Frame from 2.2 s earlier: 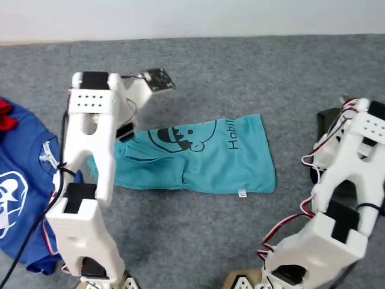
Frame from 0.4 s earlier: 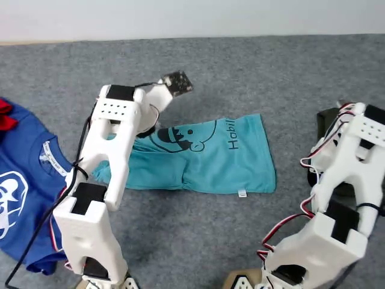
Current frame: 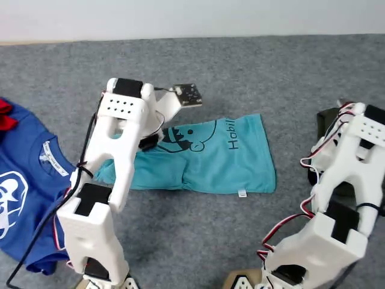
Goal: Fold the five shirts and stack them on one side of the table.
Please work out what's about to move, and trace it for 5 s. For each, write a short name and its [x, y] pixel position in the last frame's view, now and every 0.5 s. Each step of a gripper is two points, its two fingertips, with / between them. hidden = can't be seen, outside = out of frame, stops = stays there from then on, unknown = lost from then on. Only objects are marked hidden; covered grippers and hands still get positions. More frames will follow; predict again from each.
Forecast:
left gripper: [147, 151]/[143, 151] [150, 157]/[146, 158] [151, 146]/[147, 147] [135, 120]/[131, 120] [76, 135]/[70, 135] [52, 183]/[45, 184] [37, 200]/[30, 202] [37, 200]/[30, 202] [37, 200]/[30, 202] [40, 201]/[32, 203] [41, 202]/[33, 203]
right gripper: [312, 184]/[317, 185] [312, 182]/[317, 184] [312, 182]/[317, 184] [305, 185]/[310, 187] [279, 167]/[288, 167] [250, 155]/[264, 154] [236, 149]/[253, 146] [247, 150]/[263, 149] [252, 151]/[267, 151] [247, 151]/[263, 151] [248, 149]/[264, 148]

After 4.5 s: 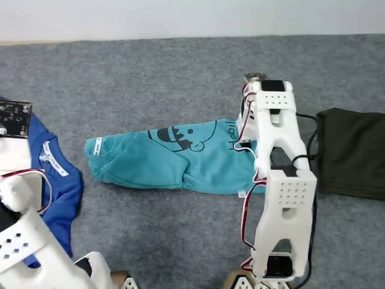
right gripper: [247, 151]/[263, 151] [248, 149]/[264, 148] [255, 148]/[270, 149] [253, 150]/[268, 151] [254, 155]/[267, 153] [255, 154]/[268, 152] [255, 152]/[268, 151] [255, 153]/[268, 152] [256, 152]/[268, 151] [258, 148]/[267, 148] [260, 142]/[266, 142]

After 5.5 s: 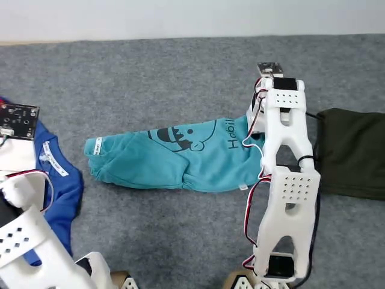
teal printed shirt: [186, 156] [186, 157] [186, 157] [182, 154] [171, 155] [151, 157] [137, 160] stops
left gripper: [43, 202]/[36, 204] [43, 202]/[36, 204] [43, 202]/[36, 204] [43, 202]/[36, 204] [43, 202]/[36, 204] [46, 204]/[38, 206] [50, 208]/[43, 210] stops
right gripper: [260, 140]/[265, 140] [257, 143]/[268, 144] [256, 149]/[262, 149] [250, 128]/[255, 128] [210, 128]/[215, 127] [151, 148]/[156, 145] [106, 168]/[112, 163] [107, 161]/[118, 151] [136, 142]/[147, 133] [138, 153]/[149, 144] [135, 162]/[145, 153]

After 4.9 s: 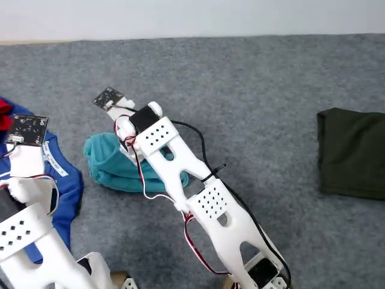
teal printed shirt: [137, 160] [129, 165] [133, 164] [133, 164] [133, 164] [133, 164] [133, 164] [133, 164] [132, 164] [130, 162] [128, 160]
left gripper: [50, 208]/[43, 210] [50, 208]/[43, 210] [50, 208]/[43, 210] [50, 208]/[43, 210] [32, 187]/[25, 188] [60, 152]/[50, 154] [88, 163]/[70, 158] [91, 160]/[76, 157] [93, 158]/[82, 155] [92, 147]/[84, 146] [91, 136]/[86, 137]
right gripper: [140, 161]/[150, 152] [117, 166]/[128, 157] [140, 154]/[150, 146] [143, 135]/[153, 128] [223, 127]/[235, 123] [303, 164]/[315, 166] [303, 183]/[313, 186] [303, 183]/[313, 186] [303, 183]/[313, 186] [306, 184]/[316, 187] [309, 185]/[319, 188]

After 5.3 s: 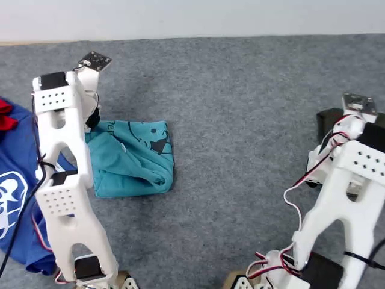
left gripper: [91, 129]/[87, 131] [106, 139]/[95, 136] [120, 148]/[104, 141] [122, 153]/[108, 147] [121, 156]/[111, 152] [113, 171]/[107, 168] [100, 177]/[94, 176] [101, 168]/[94, 167] [102, 172]/[96, 170] [93, 183]/[87, 181] [93, 169]/[87, 167]

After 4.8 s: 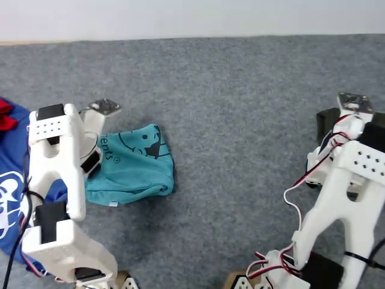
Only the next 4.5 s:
left gripper: [88, 180]/[82, 178] [94, 169]/[88, 168] [90, 187]/[84, 185] [88, 202]/[82, 199] [96, 186]/[90, 184] [109, 154]/[103, 153] [119, 139]/[114, 138] [129, 124]/[124, 123] [116, 128]/[111, 127] [69, 158]/[63, 157]
right gripper: [310, 186]/[321, 189] [306, 185]/[317, 188] [300, 183]/[310, 186] [300, 183]/[310, 186] [289, 181]/[300, 183] [274, 178]/[285, 178] [273, 178]/[285, 178] [273, 178]/[285, 178] [264, 176]/[275, 176] [240, 171]/[252, 169]

